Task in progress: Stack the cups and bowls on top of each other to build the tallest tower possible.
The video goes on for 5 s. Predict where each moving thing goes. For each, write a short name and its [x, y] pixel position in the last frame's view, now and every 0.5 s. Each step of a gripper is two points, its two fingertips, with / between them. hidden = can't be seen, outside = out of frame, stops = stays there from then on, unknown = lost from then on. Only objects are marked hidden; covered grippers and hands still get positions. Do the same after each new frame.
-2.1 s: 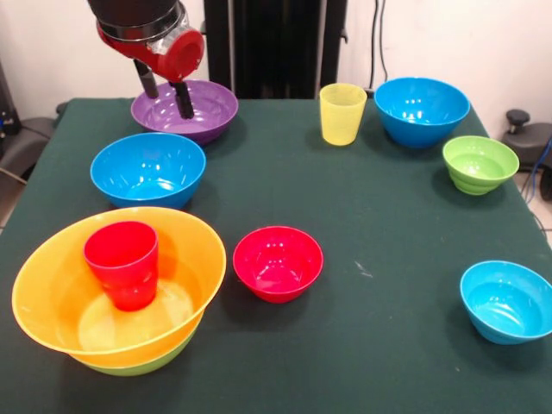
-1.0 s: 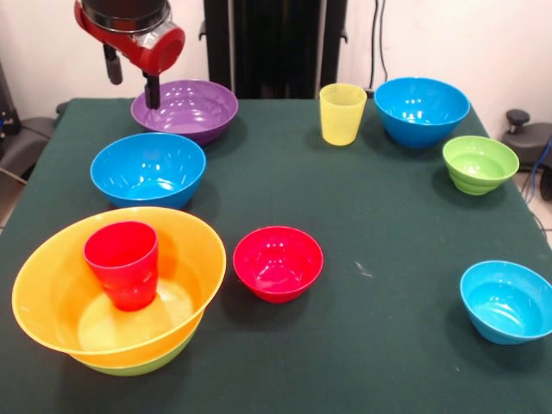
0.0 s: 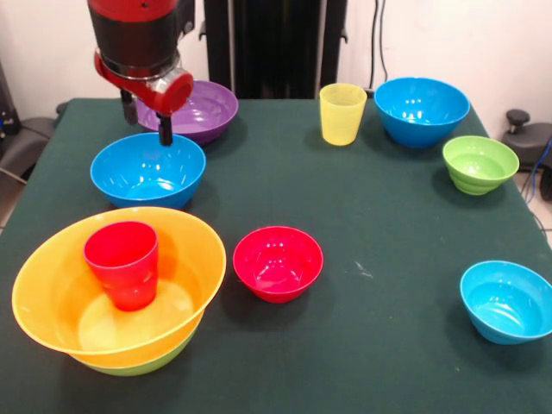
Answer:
blue bowl: [148, 172] [148, 172] [148, 172] [150, 171] [156, 168] [166, 166] [154, 171] [158, 171] [157, 171] [152, 168] [155, 162]
gripper: [162, 143]/[138, 127] [181, 149]/[158, 134] [194, 159]/[172, 145] [197, 172]/[177, 159] [211, 185]/[191, 172] [218, 195]/[198, 182] [227, 194]/[206, 182] [238, 182]/[215, 169] [219, 181]/[197, 168] [193, 180]/[172, 166] [183, 195]/[163, 181]

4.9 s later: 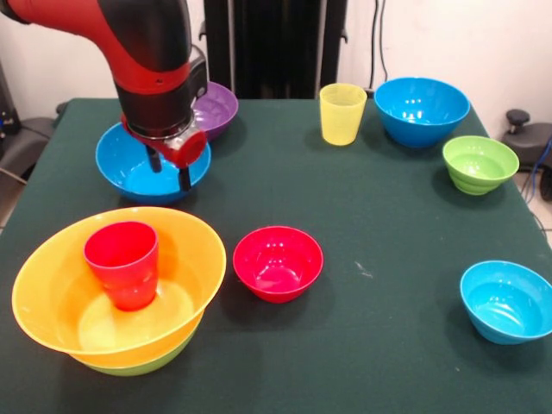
blue bowl: [153, 162] [163, 160] [163, 160] [155, 153] [134, 158] stops
gripper: [184, 190]/[163, 176] [189, 213]/[169, 199] [193, 214]/[174, 200] [191, 200]/[171, 186] [183, 172]/[162, 157] [160, 176]/[140, 161] [152, 188]/[134, 173] [157, 191]/[140, 176] [156, 192]/[138, 177] [155, 198]/[136, 183] [160, 196]/[142, 182]

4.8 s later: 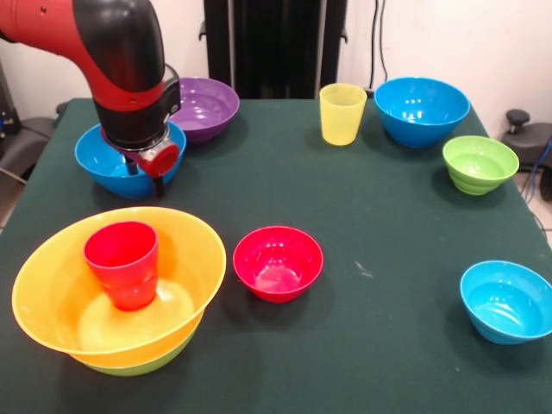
gripper: [159, 197]/[141, 183] [161, 195]/[143, 181] [160, 194]/[142, 179] [158, 190]/[139, 176] [155, 189]/[137, 174] [156, 189]/[137, 174] [156, 189]/[137, 174] [158, 189]/[139, 174] [161, 189]/[142, 174] [168, 186]/[148, 171] [168, 183]/[149, 169]

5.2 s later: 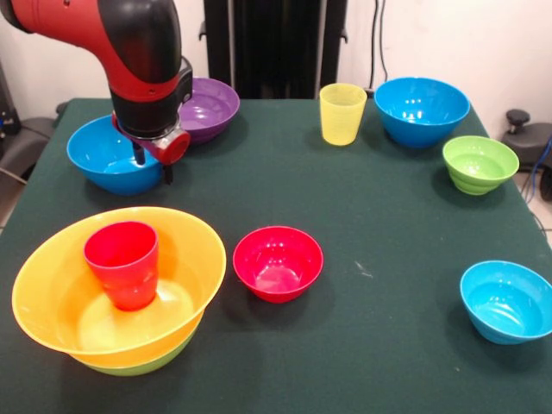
blue bowl: [122, 153] [118, 151] [114, 149] [114, 149] [113, 149] [113, 149] [113, 149] [112, 149] [111, 148] [103, 146] [99, 146]
gripper: [167, 183]/[148, 169] [162, 181]/[143, 167] [157, 180]/[138, 165] [157, 180]/[139, 166] [158, 180]/[139, 166] [159, 180]/[139, 166] [159, 181]/[140, 167] [159, 181]/[140, 167] [157, 179]/[143, 168] [141, 173]/[140, 173] [139, 172]/[139, 172]

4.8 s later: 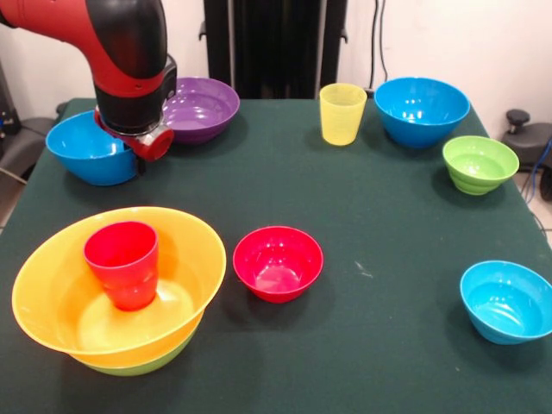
blue bowl: [101, 146] [93, 148] [84, 135] [46, 119] [17, 108] [9, 91] [9, 80] [6, 90] [25, 113] [53, 123] [67, 133]
gripper: [140, 173]/[140, 173] [138, 166]/[138, 166] [134, 157]/[134, 157] [100, 145]/[100, 145] [75, 135]/[75, 135] [67, 122]/[67, 122] [67, 112]/[67, 112] [68, 122]/[68, 122] [88, 145]/[88, 145] [120, 159]/[120, 159] [135, 170]/[135, 170]

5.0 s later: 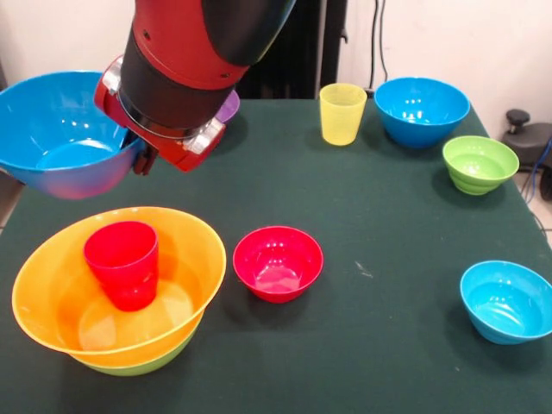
blue bowl: [67, 133] [75, 147] [83, 164] [94, 177] [102, 186] [85, 205] [66, 205] [53, 185] [52, 184] [49, 176] [54, 174]
gripper: [135, 170]/[135, 170] [145, 183]/[145, 183] [156, 201]/[156, 201] [170, 214]/[170, 214] [177, 221]/[177, 221] [156, 244]/[156, 244] [129, 248]/[129, 248] [124, 236]/[124, 236] [122, 219]/[122, 219] [119, 211]/[119, 211] [127, 210]/[127, 210]

